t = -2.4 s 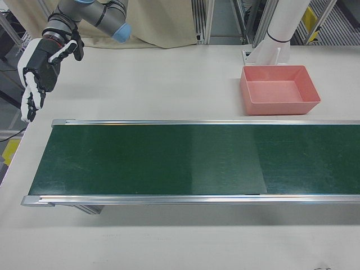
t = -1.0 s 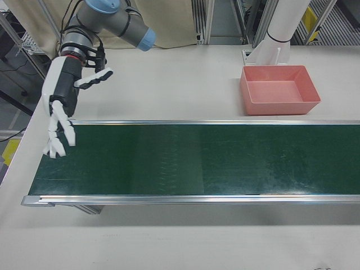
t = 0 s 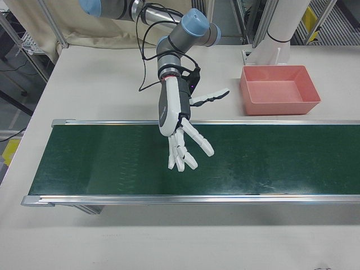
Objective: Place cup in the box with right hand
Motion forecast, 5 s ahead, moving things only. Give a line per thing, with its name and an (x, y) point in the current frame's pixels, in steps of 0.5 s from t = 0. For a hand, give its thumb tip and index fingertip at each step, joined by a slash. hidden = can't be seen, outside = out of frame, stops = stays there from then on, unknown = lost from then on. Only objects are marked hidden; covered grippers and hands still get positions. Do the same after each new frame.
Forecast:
blue plastic cup: hidden hidden hidden hidden hidden hidden hidden (359, 148) (352, 148) (331, 147) (309, 147)
white five-fingered robot hand: (228, 91)/(212, 155) (237, 107)/(220, 169) (242, 115)/(225, 174) (246, 123)/(230, 179) (248, 123)/(233, 178) (250, 122)/(234, 177) (250, 122)/(235, 177) (250, 122)/(235, 176) (248, 122)/(231, 178) (250, 123)/(233, 178) (251, 125)/(235, 178)

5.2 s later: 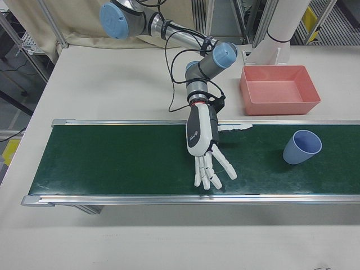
blue plastic cup: (302, 147) (282, 147) (262, 146) (247, 145) (236, 143) (241, 130) (269, 101) (294, 77) (313, 65) (300, 74) (286, 85)
white five-fingered robot hand: (252, 125)/(235, 178) (252, 126)/(236, 178) (252, 127)/(236, 177) (251, 130)/(236, 175) (248, 135)/(236, 170) (253, 125)/(248, 156) (270, 92)/(278, 127) (287, 66)/(305, 101) (305, 54)/(326, 83) (303, 45)/(322, 79) (301, 35)/(318, 74)

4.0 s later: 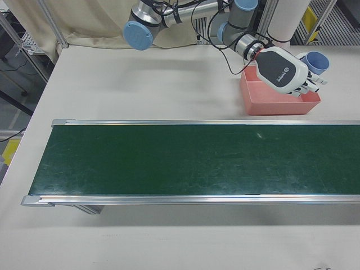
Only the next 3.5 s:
blue plastic cup: (313, 64) (299, 75) (285, 85) (279, 89) (281, 85) (283, 82) stops
white five-fingered robot hand: (306, 54)/(326, 83) (303, 44)/(322, 78) (301, 35)/(318, 74) (281, 35)/(294, 82) (242, 47)/(247, 104) (204, 59)/(201, 126) (133, 68)/(125, 141) (65, 73)/(56, 145)

